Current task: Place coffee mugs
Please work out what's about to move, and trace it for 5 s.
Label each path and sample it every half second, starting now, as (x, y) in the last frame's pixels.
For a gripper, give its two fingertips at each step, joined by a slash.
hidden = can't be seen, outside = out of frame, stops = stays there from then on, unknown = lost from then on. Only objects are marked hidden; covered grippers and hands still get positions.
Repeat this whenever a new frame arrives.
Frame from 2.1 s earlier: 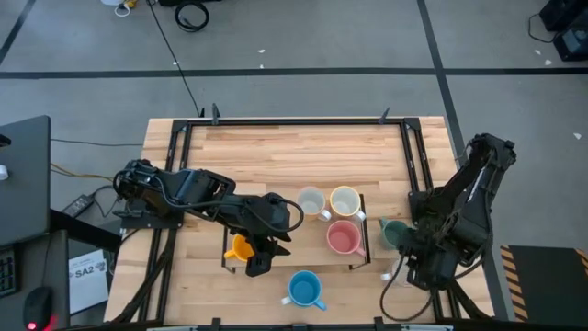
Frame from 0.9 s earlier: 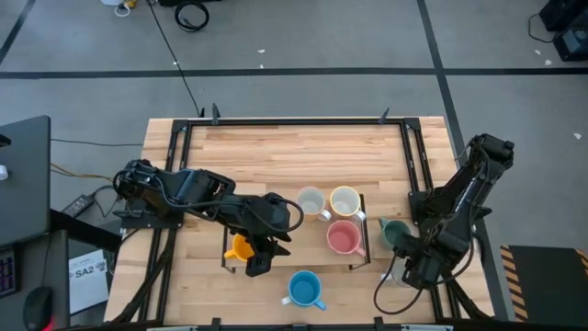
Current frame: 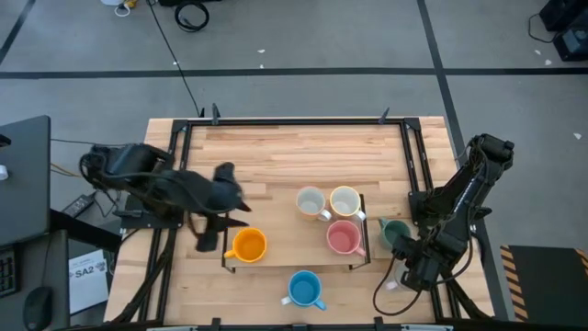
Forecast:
white patterned mug: (405, 276) (407, 281) (408, 275) (364, 243) (326, 216) (295, 195) (283, 185) (282, 189) (276, 195) (272, 196) (272, 197)
robot's left gripper: (252, 211)/(250, 225) (232, 207)/(229, 220) (228, 207)/(225, 219) (228, 207)/(225, 219) (229, 207)/(227, 219) (231, 189)/(231, 201) (242, 180)/(244, 191) (260, 180)/(264, 192) (255, 165)/(259, 176) (250, 166)/(254, 176) (247, 184)/(249, 195)
robot's right gripper: (411, 266)/(411, 265) (414, 275)/(414, 273) (414, 262)/(415, 261) (380, 228)/(380, 226) (308, 189)/(307, 187) (285, 176)/(285, 175) (285, 174)/(285, 172) (287, 173)/(286, 172) (280, 182)/(280, 181) (272, 185)/(272, 183) (273, 186)/(273, 184)

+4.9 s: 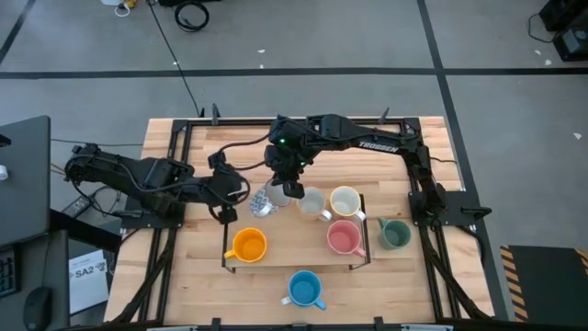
robot's left gripper: (247, 181)/(249, 192) (247, 187)/(249, 198) (247, 190)/(249, 201) (266, 187)/(269, 197) (273, 182)/(277, 189) (268, 185)/(273, 192) (268, 186)/(272, 194) (267, 188)/(271, 196) (265, 189)/(269, 197) stops

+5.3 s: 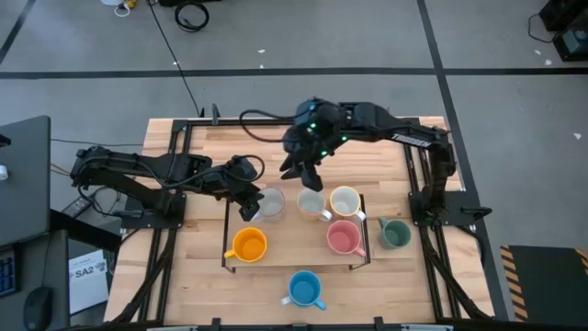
white patterned mug: (269, 204) (265, 204) (259, 202) (248, 207) stops
robot's left gripper: (261, 191)/(264, 196) (261, 194)/(263, 196) (253, 190)/(254, 190) (241, 193)/(242, 194) (240, 193)/(242, 195) (240, 193)/(242, 194) (241, 193)/(243, 195) (240, 195)/(243, 197) (238, 193)/(244, 198) (232, 188)/(236, 193) (231, 186)/(235, 192)
robot's right gripper: (282, 179)/(280, 172) (294, 170)/(292, 162) (301, 180)/(298, 171) (304, 194)/(301, 185) (307, 203)/(303, 194) (310, 205)/(306, 196) (310, 205)/(306, 196) (310, 205)/(306, 196) (313, 215)/(309, 206) (313, 229)/(309, 220) (300, 246)/(301, 238)

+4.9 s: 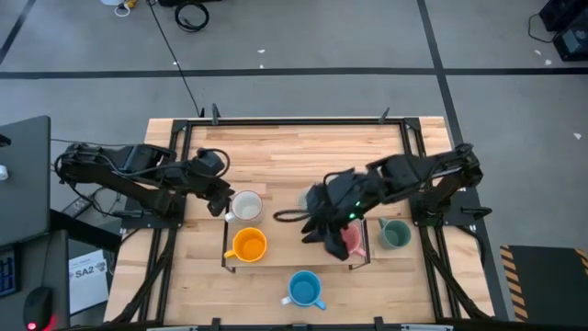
robot's right gripper: (303, 242)/(302, 234) (297, 256)/(298, 248) (301, 273)/(303, 264) (303, 272)/(304, 264) (300, 275)/(299, 266) (301, 278)/(300, 269) (301, 279)/(300, 270) (301, 277)/(300, 272) (301, 276)/(300, 273) stops

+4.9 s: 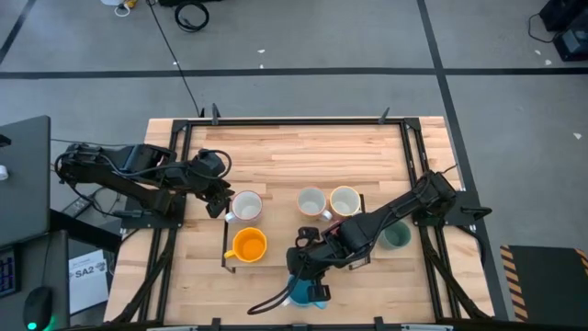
blue mug: (304, 288) (304, 279) (310, 252) (309, 242) stops
robot's left gripper: (231, 186)/(235, 193) (231, 186)/(235, 193) (231, 186)/(235, 193) (231, 186)/(235, 193) (231, 186)/(235, 193) (231, 186)/(235, 193) (231, 186)/(235, 193) (231, 186)/(235, 193) (231, 186)/(235, 193) (252, 184)/(254, 192) (273, 238)/(270, 249)
robot's right gripper: (298, 275)/(298, 273) (298, 266)/(297, 264) (301, 238)/(300, 236) (303, 229)/(303, 227) (305, 231)/(304, 228) (305, 232)/(304, 228) (306, 232)/(304, 227) (307, 235)/(303, 224) (305, 235)/(301, 223) (323, 235)/(318, 222) (340, 256)/(335, 242)

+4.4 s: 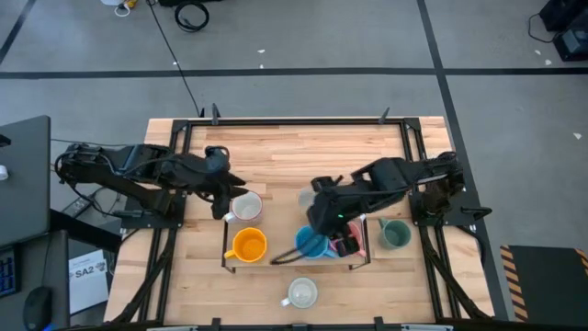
robot's left gripper: (246, 184)/(249, 191) (270, 221)/(267, 232) (280, 292)/(276, 304) (277, 303)/(272, 315) (280, 307)/(277, 318) (277, 313)/(274, 324) (278, 314)/(274, 325) (274, 312)/(272, 322) (275, 310)/(273, 321) (278, 316)/(277, 326) (276, 308)/(277, 318)
robot's right gripper: (318, 234)/(313, 221) (338, 254)/(333, 240) (345, 274)/(341, 259) (343, 276)/(339, 261) (337, 284)/(333, 268) (337, 286)/(334, 270) stops

